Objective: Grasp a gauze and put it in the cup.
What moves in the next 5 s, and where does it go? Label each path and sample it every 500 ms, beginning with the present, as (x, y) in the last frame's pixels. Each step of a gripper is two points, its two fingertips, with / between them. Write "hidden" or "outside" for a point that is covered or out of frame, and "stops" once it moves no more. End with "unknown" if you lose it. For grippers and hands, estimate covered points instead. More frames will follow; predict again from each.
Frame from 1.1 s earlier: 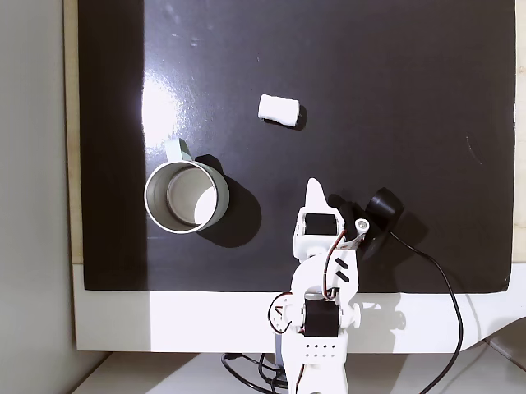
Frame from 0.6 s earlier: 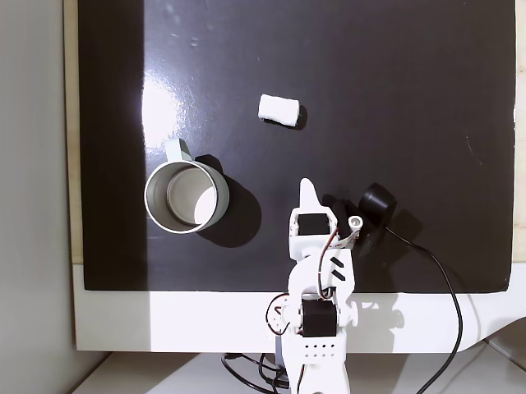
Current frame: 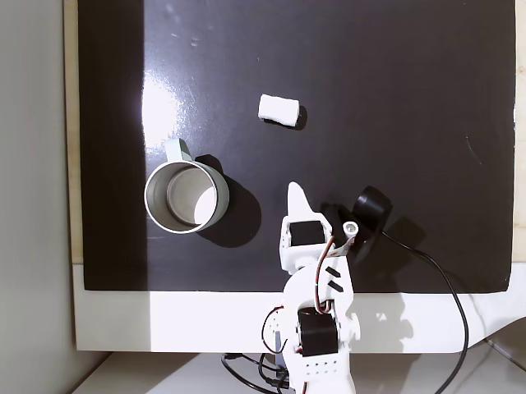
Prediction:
gripper: (297, 183)/(297, 183) (276, 166)/(277, 160) (255, 153)/(262, 123) (266, 134)/(277, 103) (272, 127)/(283, 98) (271, 125)/(273, 120) (256, 118)/(258, 112) (205, 141)/(204, 133) (185, 178)/(182, 171) (198, 194)/(195, 188) (195, 196)/(180, 163)

